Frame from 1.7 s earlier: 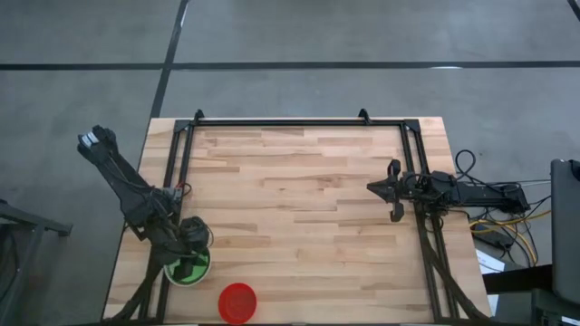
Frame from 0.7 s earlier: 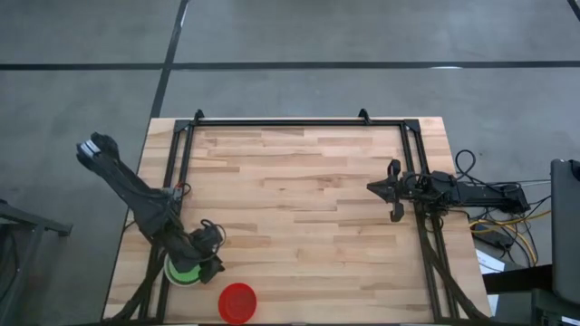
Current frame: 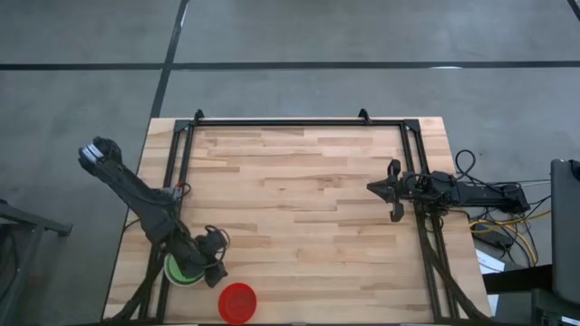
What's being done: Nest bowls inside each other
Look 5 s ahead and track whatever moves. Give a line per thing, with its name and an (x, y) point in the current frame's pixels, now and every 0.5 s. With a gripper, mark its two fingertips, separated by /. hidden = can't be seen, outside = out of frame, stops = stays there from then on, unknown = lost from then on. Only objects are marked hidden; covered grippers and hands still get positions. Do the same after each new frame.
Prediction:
left gripper: (227, 274)/(226, 264) (229, 278)/(230, 269) (230, 281)/(233, 272) (231, 284)/(234, 275) (231, 287)/(236, 277) stops

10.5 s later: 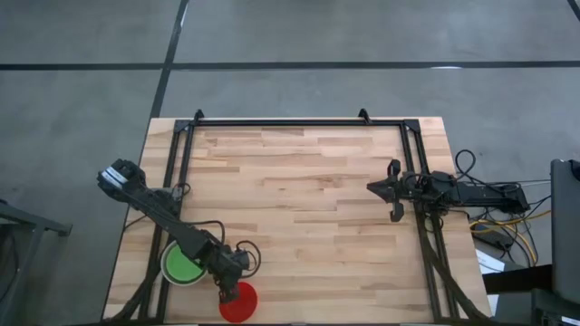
red bowl: (238, 302) (237, 302) (232, 295) (227, 288) (218, 282) (208, 276) (202, 272) (199, 269) (195, 265) (188, 260) (186, 259)
left gripper: (231, 287)/(233, 283) (230, 286)/(232, 283) (226, 280)/(227, 276) (221, 273)/(223, 270) (212, 267)/(214, 264) (202, 261)/(204, 258) (197, 257)/(198, 254) (194, 254)/(195, 251) (190, 251)/(192, 247) (184, 246)/(186, 242) (182, 244)/(184, 241)

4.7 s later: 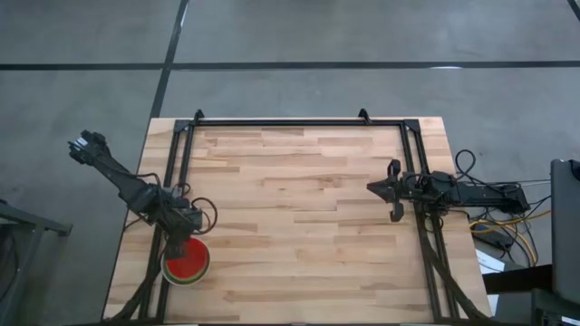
left gripper: (182, 244)/(184, 240) (182, 244)/(184, 241) (182, 246)/(184, 243) (182, 248)/(184, 242) (182, 249)/(185, 241) (181, 251)/(185, 241) (181, 249)/(186, 237) (182, 247)/(186, 235) (189, 245)/(194, 234) (205, 242)/(210, 233) (222, 239)/(224, 232)

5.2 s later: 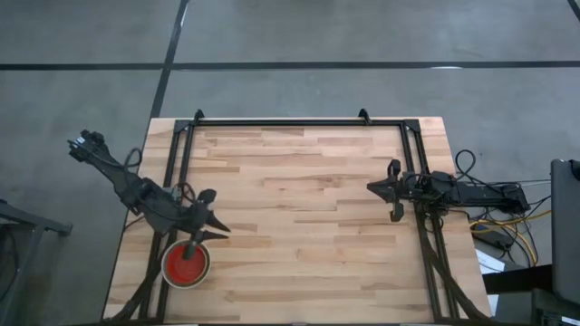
left gripper: (228, 237)/(230, 231) (227, 244)/(228, 243) (215, 242)/(217, 240) (205, 220)/(206, 218) (201, 209)/(201, 207) (204, 221)/(205, 219) (208, 232)/(209, 231) (210, 239)/(212, 237) stops

